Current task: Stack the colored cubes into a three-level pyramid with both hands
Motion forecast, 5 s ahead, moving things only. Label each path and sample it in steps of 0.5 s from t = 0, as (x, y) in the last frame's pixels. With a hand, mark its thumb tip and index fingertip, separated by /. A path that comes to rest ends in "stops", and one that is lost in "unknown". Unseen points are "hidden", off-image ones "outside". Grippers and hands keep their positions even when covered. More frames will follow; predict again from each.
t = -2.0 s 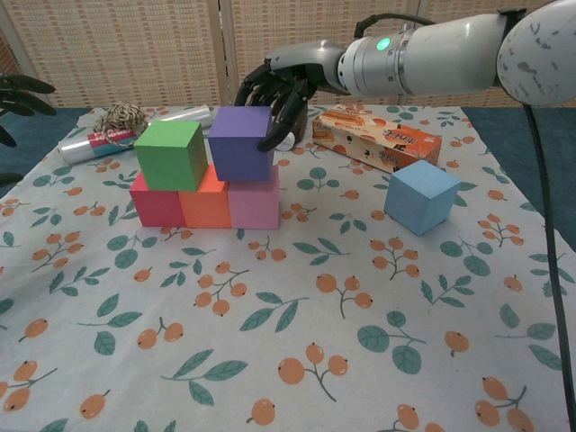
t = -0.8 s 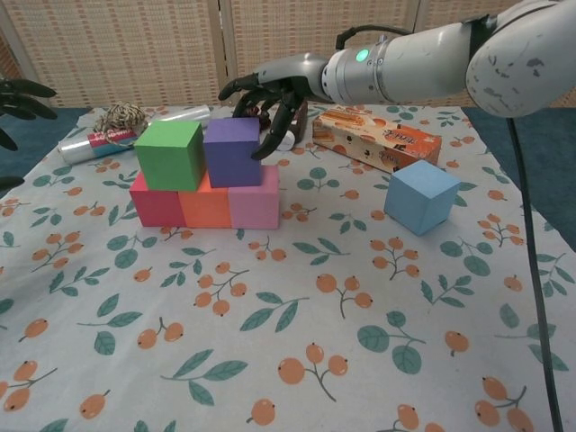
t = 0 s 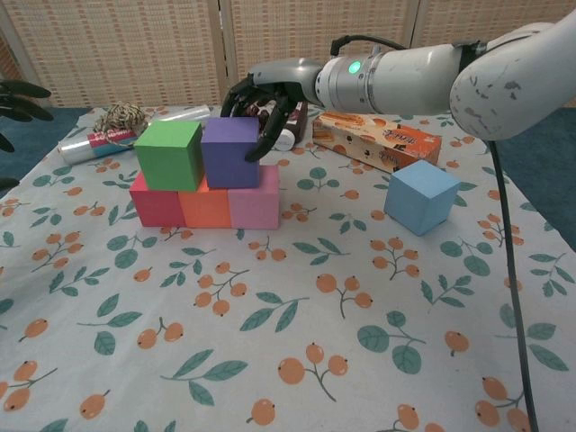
purple cube: (230, 151) (226, 153) (220, 154) stops
left robot hand: (18, 182)/(50, 95) (17, 184)/(49, 95) (15, 184)/(47, 96) (15, 186)/(47, 98) (15, 187)/(47, 99) (14, 188)/(46, 100) (14, 189)/(46, 101) (14, 191)/(46, 103) (13, 191)/(45, 103) (13, 192)/(45, 104) (28, 192)/(61, 110)
right robot hand: (248, 159)/(222, 121) (243, 160)/(217, 121) (237, 161)/(212, 123) (234, 162)/(212, 125) (231, 162)/(210, 124) (233, 164)/(211, 124) (231, 165)/(211, 124) (232, 166)/(212, 124) (228, 167)/(208, 125) (232, 167)/(209, 120) (260, 139)/(236, 78)

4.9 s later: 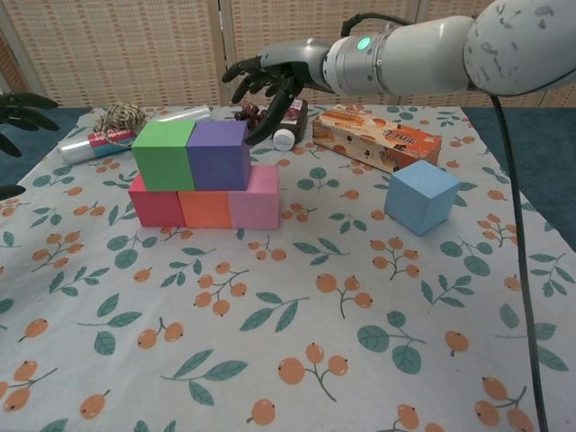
light blue cube: (421, 196) (421, 196) (421, 196) (421, 196) (417, 189) (366, 136) (272, 91) (206, 99) (194, 106) stops
left robot hand: (24, 189)/(57, 105) (44, 203)/(80, 127) (31, 204)/(64, 121) (28, 206)/(60, 122) (21, 206)/(52, 121) (17, 208)/(50, 121) (18, 212)/(51, 124) (20, 211)/(52, 125) (17, 211)/(48, 125) (14, 210)/(44, 124) (10, 209)/(39, 122)
right robot hand: (248, 141)/(224, 80) (311, 131)/(282, 68) (441, 171)/(392, 109) (455, 201)/(394, 147) (445, 204)/(394, 158) (387, 153)/(346, 99) (292, 107)/(252, 48) (221, 98)/(185, 57) (215, 100)/(167, 40) (226, 107)/(176, 46) (224, 114)/(181, 67)

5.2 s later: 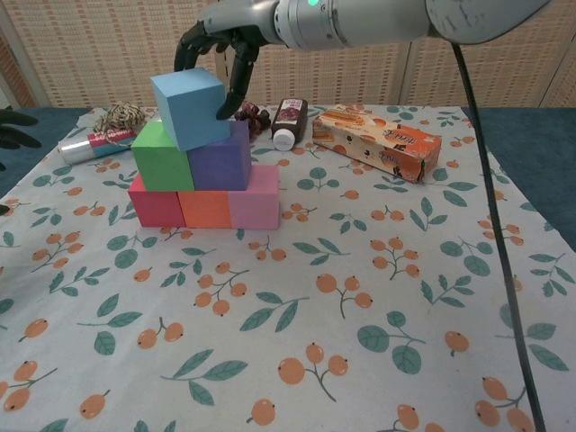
light blue cube: (191, 108) (188, 103) (181, 95) (180, 102) (181, 105) (188, 108) (188, 107) (186, 97) (187, 96) (186, 103) (183, 105)
right robot hand: (219, 117)/(178, 74) (206, 113)/(176, 68) (199, 106)/(172, 59) (194, 114)/(170, 64) (195, 117)/(163, 56) (204, 120)/(158, 63) (203, 121)/(160, 75) (200, 114)/(161, 63) (198, 112)/(167, 62) (196, 117)/(170, 68) (191, 120)/(168, 71)

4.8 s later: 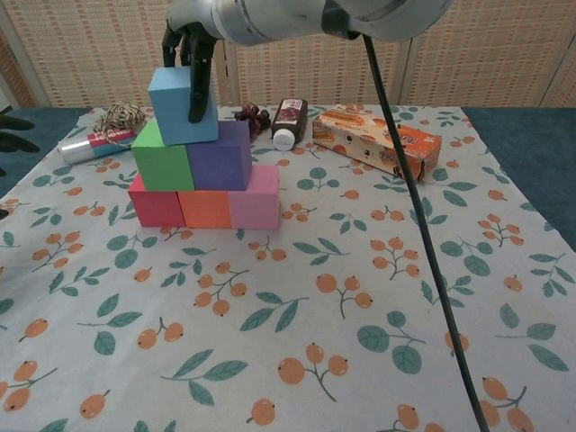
left robot hand: (8, 213)/(34, 126) (7, 214)/(33, 127) (7, 217)/(32, 131) (11, 213)/(37, 128) (25, 206)/(50, 124) (52, 217)/(82, 144) (73, 221)/(106, 150) (91, 224)/(125, 156) (102, 226)/(136, 159) (109, 226)/(142, 159) (114, 226)/(144, 159)
right robot hand: (193, 121)/(169, 71) (188, 120)/(167, 70) (190, 123)/(169, 74) (197, 120)/(163, 49) (240, 105)/(201, 33) (334, 136)/(287, 75) (331, 166)/(284, 117) (326, 185)/(277, 143) (315, 187)/(267, 145) (306, 189)/(259, 147) (300, 191)/(253, 149)

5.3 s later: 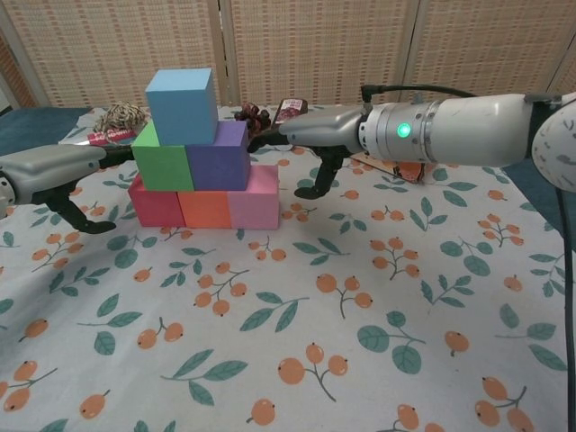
left robot hand: (115, 226)/(145, 158) (113, 226)/(144, 158) (86, 226)/(121, 158) (70, 255)/(104, 190) (97, 257)/(128, 192) (108, 258)/(136, 192) (110, 259)/(138, 192) (99, 253)/(130, 186) (49, 211)/(75, 145) (0, 171)/(13, 106) outside
right robot hand: (295, 193)/(248, 150) (299, 192)/(251, 149) (333, 189)/(284, 148) (353, 217)/(305, 176) (333, 225)/(288, 184) (325, 228)/(282, 187) (325, 227)/(283, 187) (338, 211)/(294, 169) (392, 151)/(347, 100) (452, 110)/(408, 50) (574, 121)/(520, 56)

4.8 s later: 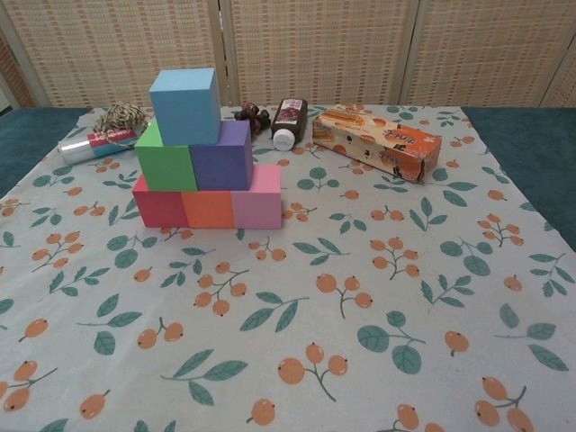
left robot hand: outside outside (56, 205)/(91, 136) (74, 225)/(113, 156) (88, 230)/(128, 162) (97, 229)/(137, 162) (102, 229)/(140, 163) (109, 228)/(146, 161) (111, 229)/(146, 161) (107, 229)/(144, 162) (88, 232)/(129, 163)
right robot hand: outside (510, 138)/(452, 78) (377, 166)/(321, 117) (315, 176)/(270, 132) (294, 190)/(256, 146) (288, 194)/(250, 149) (289, 196)/(251, 151) (289, 197)/(251, 152) (286, 199)/(250, 153) (289, 197)/(253, 151) (312, 190)/(273, 144)

